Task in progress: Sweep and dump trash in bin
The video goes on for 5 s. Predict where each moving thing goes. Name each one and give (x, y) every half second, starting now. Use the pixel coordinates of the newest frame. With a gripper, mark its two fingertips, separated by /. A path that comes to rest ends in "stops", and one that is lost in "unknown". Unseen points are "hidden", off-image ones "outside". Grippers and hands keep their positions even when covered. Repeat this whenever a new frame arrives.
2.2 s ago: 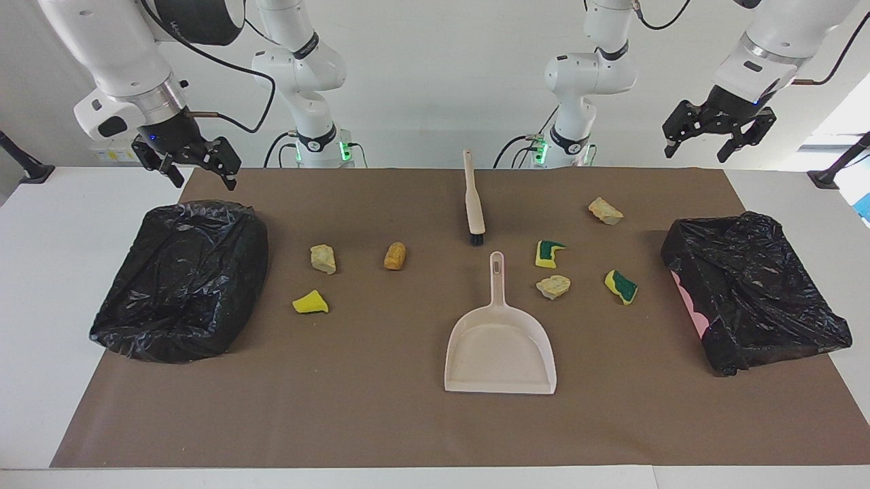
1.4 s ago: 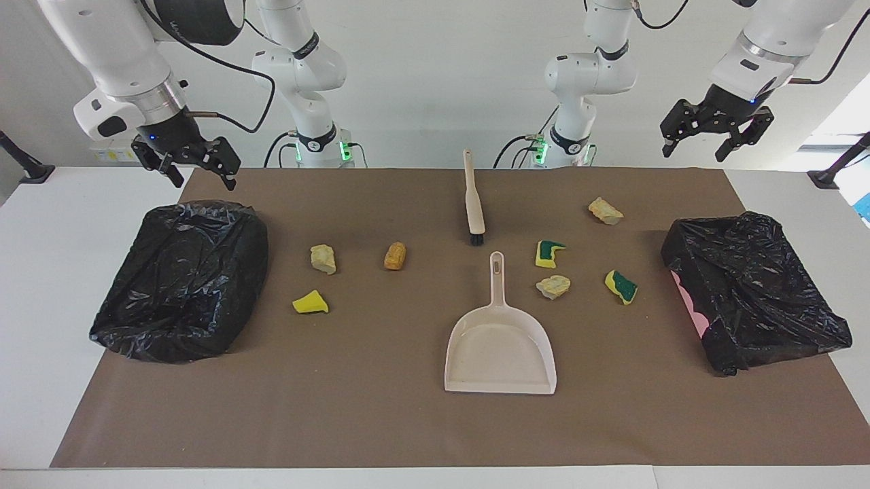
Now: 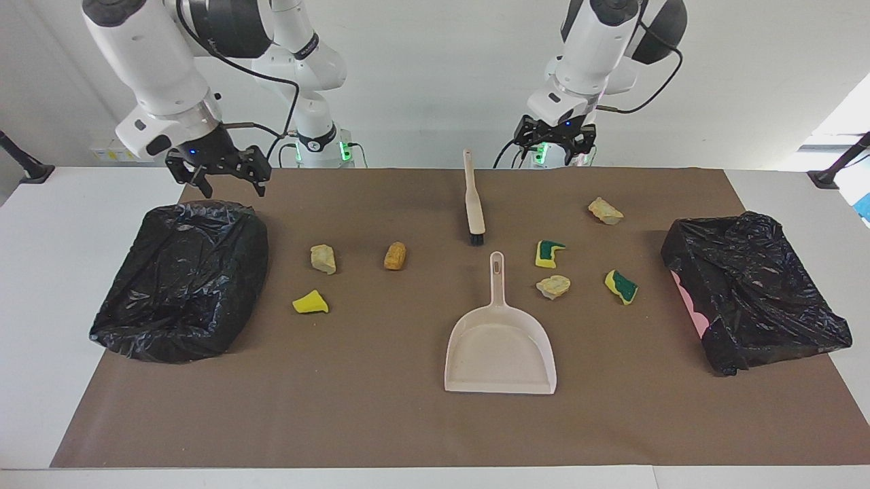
beige dustpan: (499, 344) (499, 344) (499, 344) (499, 344) (500, 343) (503, 343) (503, 344) (497, 342) (481, 337) (468, 329) (462, 305)
beige hand brush with black bristles: (473, 204) (473, 204) (473, 204) hidden hidden hidden (544, 196) (579, 191) (620, 188) (620, 186) (606, 198)
robot's left gripper: (503, 157)/(541, 162) (473, 163)/(507, 168) (453, 166)/(483, 171) (458, 170)/(479, 172) (465, 171)/(474, 172) (485, 167)/(494, 167) (533, 155)/(543, 152) (564, 158)/(572, 153) (583, 157)/(590, 150) (578, 168)/(584, 161) (559, 185)/(565, 179)
robot's right gripper: (253, 223)/(300, 218) (342, 255)/(386, 254) (404, 272)/(445, 276) (463, 277)/(502, 283) (473, 277)/(507, 282) (479, 282)/(496, 285) (477, 283)/(497, 284) (479, 286)/(492, 285) (449, 276)/(463, 272) (417, 271)/(427, 262) (400, 268)/(405, 256)

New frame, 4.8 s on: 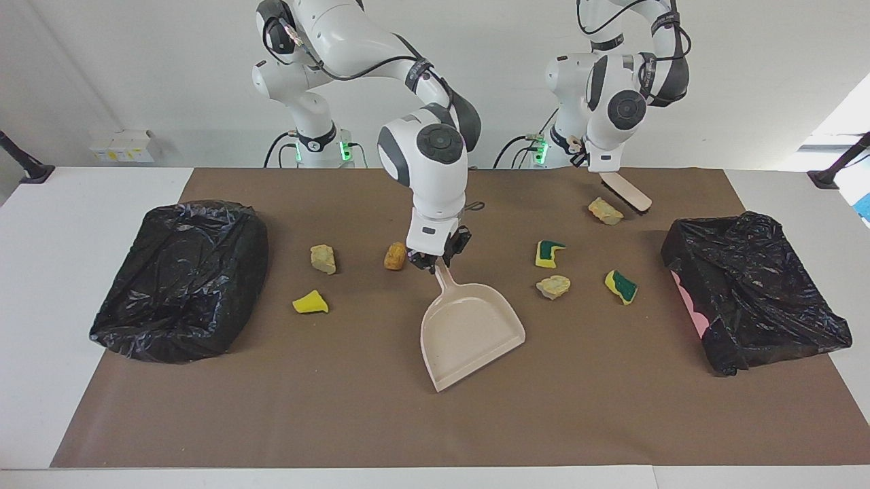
beige dustpan: (468, 327) (455, 278) (461, 270) (466, 268) (466, 268) (466, 268) (465, 267) (464, 266) (464, 266) (468, 265) (473, 265)
beige hand brush with black bristles: (620, 186) (588, 213) (563, 238) (525, 250) (498, 243) (489, 238) (500, 232) (578, 245) (645, 267) (634, 270) (584, 265)
notched green and yellow sponge piece: (549, 253) (549, 253) (524, 257) (483, 255) (460, 253) (456, 254) (453, 255) (453, 255) (453, 255) (457, 254) (461, 254)
green and yellow sponge wedge: (621, 285) (621, 285) (621, 285) (621, 285) (621, 285) (621, 285) (621, 285) (621, 285) (621, 285) (613, 287) (564, 285)
tan foam chunk: (605, 211) (578, 232) (549, 255) (509, 267) (481, 265) (482, 265) (482, 263) (482, 261) (483, 261) (487, 261) (492, 261)
pale yellow foam chunk: (553, 287) (553, 287) (553, 287) (521, 300) (499, 297) (493, 290) (489, 290) (488, 292) (487, 289) (491, 288) (496, 287)
robot's left gripper: (568, 177)/(574, 171) (552, 191)/(559, 186) (531, 211)/(539, 207) (506, 216)/(515, 215) (492, 209)/(501, 211) (486, 198)/(495, 201) (537, 193)/(547, 196) (607, 210)/(618, 211) (631, 227)/(641, 226) (621, 229)/(631, 228) (571, 225)/(581, 225)
robot's right gripper: (406, 272)/(413, 261) (400, 262)/(403, 251) (407, 263)/(409, 252) (414, 260)/(415, 249) (414, 260)/(415, 249) (413, 259)/(415, 248) (410, 259)/(411, 249) (409, 259)/(411, 249) (410, 259)/(411, 249) (414, 257)/(416, 247) (420, 258)/(422, 248)

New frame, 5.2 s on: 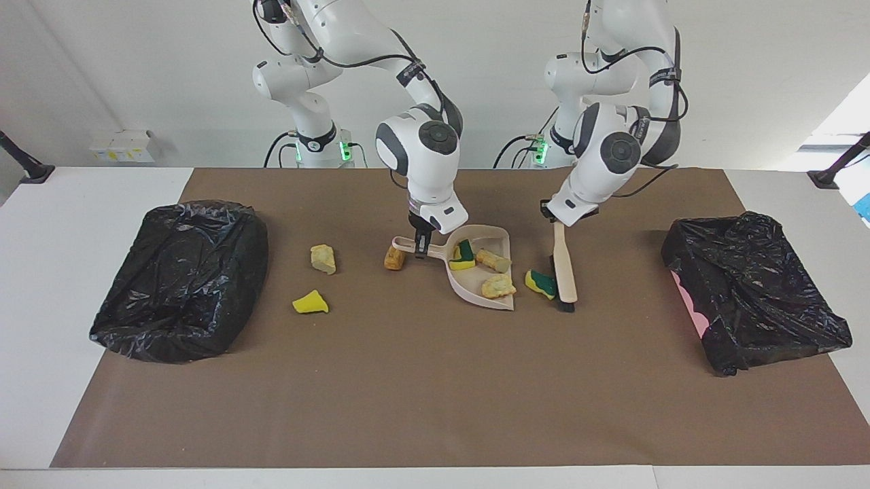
beige dustpan: (474, 265) (474, 265) (474, 265) (457, 269) (456, 268) (465, 268) (465, 269) (465, 269) (463, 270) (446, 277) (418, 276)
beige hand brush with black bristles: (561, 262) (521, 248) (503, 239) (523, 234) (533, 238) (522, 243) (504, 237) (500, 233) (503, 228) (491, 218) (491, 208)
notched green and yellow sponge piece: (462, 254) (461, 255) (459, 255) (443, 265) (442, 264) (450, 267) (450, 268) (450, 268) (448, 268) (432, 274) (405, 273)
green and yellow sponge wedge: (540, 284) (504, 260) (485, 254) (497, 262) (504, 270) (505, 272) (487, 275) (481, 274) (482, 272) (468, 276) (443, 273)
tan foam chunk: (493, 261) (485, 246) (474, 243) (462, 250) (460, 249) (466, 249) (466, 249) (466, 250) (464, 251) (451, 256) (427, 253)
pale yellow foam chunk: (498, 287) (496, 285) (480, 283) (469, 292) (469, 291) (476, 291) (472, 289) (469, 288) (467, 291) (451, 299) (422, 301)
robot's left gripper: (551, 220)/(561, 221) (503, 201)/(513, 202) (509, 192)/(518, 193) (511, 191)/(521, 191) (521, 204)/(531, 203) (511, 207)/(520, 207) (489, 203)/(499, 203) (489, 193)/(498, 193) (494, 191)/(504, 191) (483, 182)/(493, 183) (481, 174)/(491, 173)
robot's right gripper: (420, 258)/(422, 248) (420, 258)/(421, 248) (405, 262)/(407, 251) (387, 262)/(390, 251) (404, 262)/(405, 251) (407, 269)/(408, 258) (407, 269)/(408, 258) (406, 270)/(407, 258) (405, 270)/(406, 260) (386, 273)/(388, 263) (356, 275)/(359, 263)

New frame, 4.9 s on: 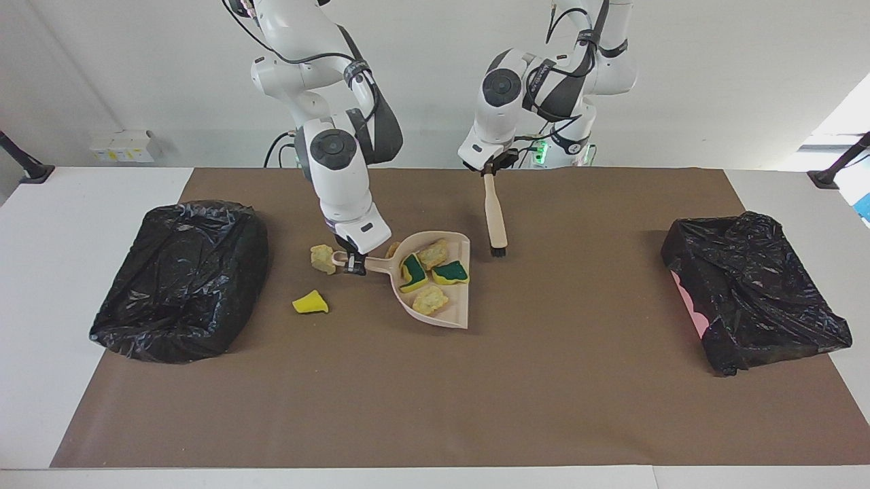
beige dustpan: (426, 276) (374, 278) (290, 277) (220, 267) (158, 249) (143, 242) (156, 234) (132, 225) (110, 212) (104, 205) (117, 203)
beige hand brush with black bristles: (493, 211) (473, 192) (466, 188) stops
notched green and yellow sponge piece: (412, 273) (360, 276) (275, 276) (205, 266) (143, 243) (126, 237) (152, 235) (137, 237) (125, 231) (143, 234) (180, 250)
green and yellow sponge wedge: (450, 273) (398, 276) (312, 275) (243, 263) (181, 247) (167, 241) (191, 240) (187, 236) (206, 239) stops
tan foam chunk: (434, 253) (384, 254) (301, 253) (235, 243) (174, 226) (159, 219) (182, 219) (164, 217) (192, 224) (200, 225) (201, 224)
pale yellow foam chunk: (430, 300) (377, 304) (288, 304) (217, 292) (151, 273) (138, 267) (176, 268) (192, 262) stops
robot's left gripper: (482, 175)/(492, 174) (464, 159)/(473, 158) (455, 158)/(463, 157) (447, 158)/(472, 158) (479, 184)/(514, 186) (554, 224)/(597, 227) (639, 190)/(691, 197) (662, 167)/(715, 175) (672, 166)/(725, 174) stops
robot's right gripper: (362, 274)/(364, 263) (307, 277)/(310, 265) (218, 280)/(223, 267) (147, 270)/(153, 258) (78, 241)/(85, 229) (47, 226)/(52, 213) (65, 217)/(69, 205) (27, 198)/(32, 186) (27, 187)/(32, 175) (39, 184)/(43, 172) outside/(5, 139)

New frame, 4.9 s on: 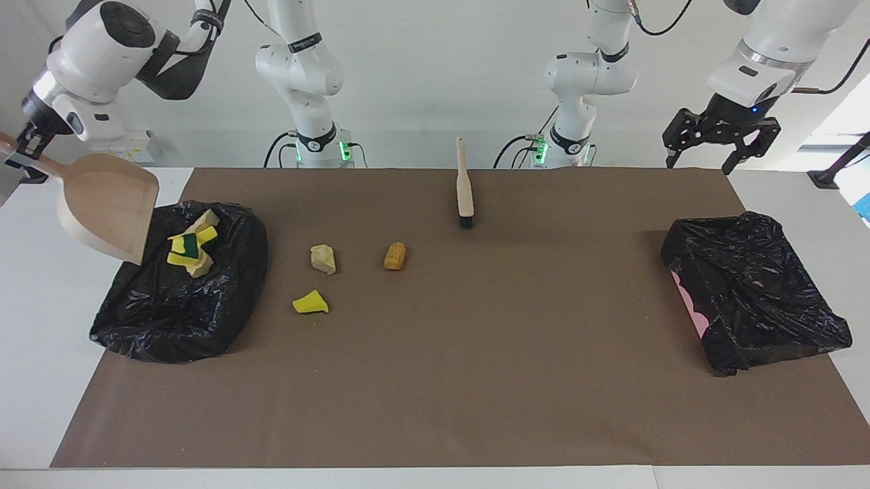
beige dustpan: (102, 202) (155, 205) (233, 223) (322, 255) (375, 286) (418, 313) (453, 331) (463, 337) stops
notched green and yellow sponge piece: (183, 250) (170, 251) stops
robot's left gripper: (673, 165)/(725, 170) (679, 164)/(731, 169) (678, 162)/(730, 167) (678, 162)/(730, 167) (678, 162)/(730, 167) (678, 162)/(730, 167) (678, 162)/(730, 167) (678, 162)/(730, 167) (676, 162)/(728, 167) (602, 184)/(652, 192) (509, 224)/(552, 231)
robot's right gripper: (13, 165)/(20, 154) (39, 163)/(46, 152) (148, 193)/(155, 183) (259, 224)/(268, 214) (335, 245)/(346, 238) (400, 254)/(412, 252) (453, 274)/(465, 274) (462, 260)/(495, 260) (462, 205)/(497, 205) (448, 170)/(480, 172) (450, 162)/(478, 163)

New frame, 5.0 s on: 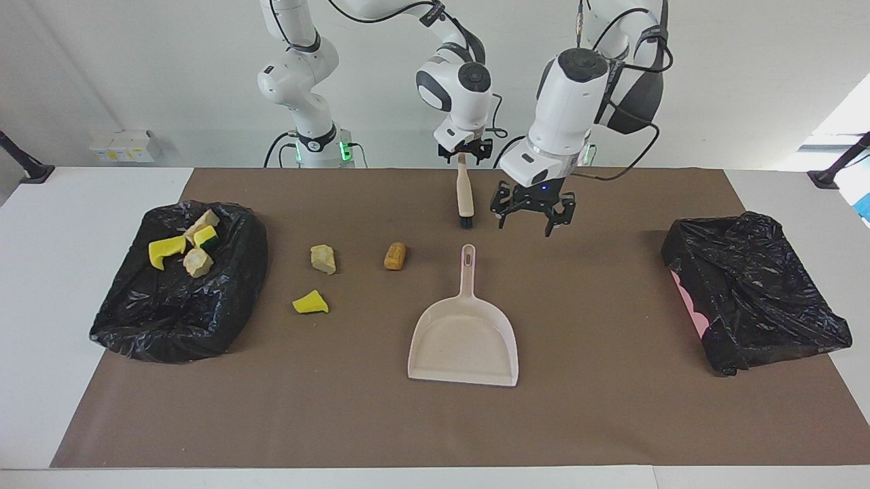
beige dustpan: (464, 337) (464, 337) (464, 337) (464, 337) (464, 337) (460, 338) (465, 328) (473, 317) (484, 281) (473, 268) (468, 266)
beige hand brush with black bristles: (464, 187) (461, 188) (457, 192) (424, 206) (359, 231) (310, 244) (301, 245) (318, 243) (350, 250) (309, 269) (282, 282)
pale yellow foam chunk: (322, 258) (322, 258) (322, 258) (322, 258) (322, 258) (322, 258) (322, 258) (332, 261) (369, 265) stops
robot's left gripper: (508, 225)/(551, 232) (460, 262)/(499, 266) (457, 273)/(495, 276) (455, 274)/(487, 277) (455, 272)/(481, 275) (461, 274)/(473, 276) (482, 268)/(494, 272) (525, 251)/(534, 259) (542, 243)/(546, 253) (526, 243)/(529, 253) (522, 240)/(525, 250)
robot's right gripper: (450, 162)/(478, 163) (457, 165)/(466, 165) (453, 170)/(462, 171) (425, 175)/(435, 176) (369, 197)/(378, 200) (308, 213)/(318, 215) (301, 208)/(310, 211) (353, 211)/(362, 212) (362, 214)/(371, 216) (298, 236)/(309, 237) (269, 252)/(280, 252)

